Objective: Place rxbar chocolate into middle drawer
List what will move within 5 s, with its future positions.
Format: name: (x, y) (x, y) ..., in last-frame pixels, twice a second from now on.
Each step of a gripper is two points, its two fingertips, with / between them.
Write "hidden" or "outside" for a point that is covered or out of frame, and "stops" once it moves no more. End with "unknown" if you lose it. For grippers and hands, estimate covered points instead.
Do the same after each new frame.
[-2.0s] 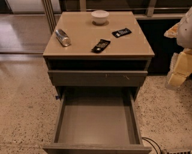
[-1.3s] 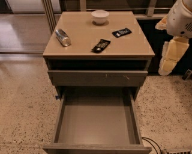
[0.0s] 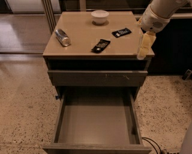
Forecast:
robot gripper with yellow fingers: (140, 58)/(136, 24) (137, 57)/(133, 22) (130, 53)/(126, 20) (124, 51)/(120, 21) (119, 51)/(115, 22) (115, 52)/(111, 24) (113, 52)/(108, 24) (109, 52)/(99, 25) (104, 54)/(92, 27) (103, 55)/(93, 28) (102, 56)/(94, 30)

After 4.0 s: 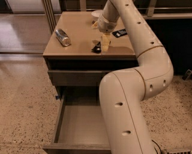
robot gripper with yellow fingers: (104, 54)/(92, 27) (103, 55)/(93, 28) (102, 56)/(94, 30) (101, 56)/(95, 30) (101, 56)/(94, 36) (100, 56)/(93, 42) (100, 56)/(94, 44) (100, 56)/(95, 45) (98, 52)/(95, 44) (96, 47)/(95, 42) (96, 46)/(94, 42)

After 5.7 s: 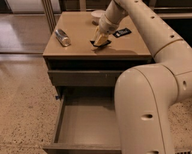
black chocolate RXBAR: (101, 42) (102, 40) (103, 41) (103, 41) (108, 44) (113, 48) (113, 54) (110, 68) (108, 79) (107, 88) (104, 103)
robot gripper with yellow fingers: (95, 45)/(92, 41) (96, 43)/(94, 38) (97, 44)/(95, 39) (98, 45)/(96, 40) (103, 48)/(101, 42) (108, 52)/(106, 46) (109, 61)/(107, 54) (105, 75)/(102, 69) (103, 87)/(101, 81) (103, 96)/(101, 90) (101, 111)/(98, 105)

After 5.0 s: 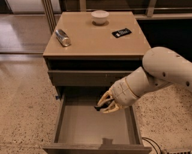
black chocolate RXBAR: (104, 103) (98, 120) (95, 125) (95, 133) (96, 134) (98, 131) (98, 130) (97, 127) (96, 122) (97, 118) (97, 117)
robot gripper with yellow fingers: (101, 111)/(98, 105) (95, 128)/(92, 122) (92, 133)/(90, 127) (92, 140)/(90, 135) (93, 141)/(91, 136) (94, 138)/(92, 133) (95, 136)/(93, 131) (94, 134)/(92, 128) (93, 128)/(91, 123) (92, 123)/(91, 119) (92, 122)/(91, 117)

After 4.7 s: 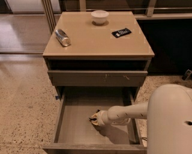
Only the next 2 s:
robot gripper with yellow fingers: (92, 122)/(91, 117) (92, 122)/(91, 117) (92, 122)/(91, 117) (91, 123)/(91, 114) (91, 126)/(92, 106)

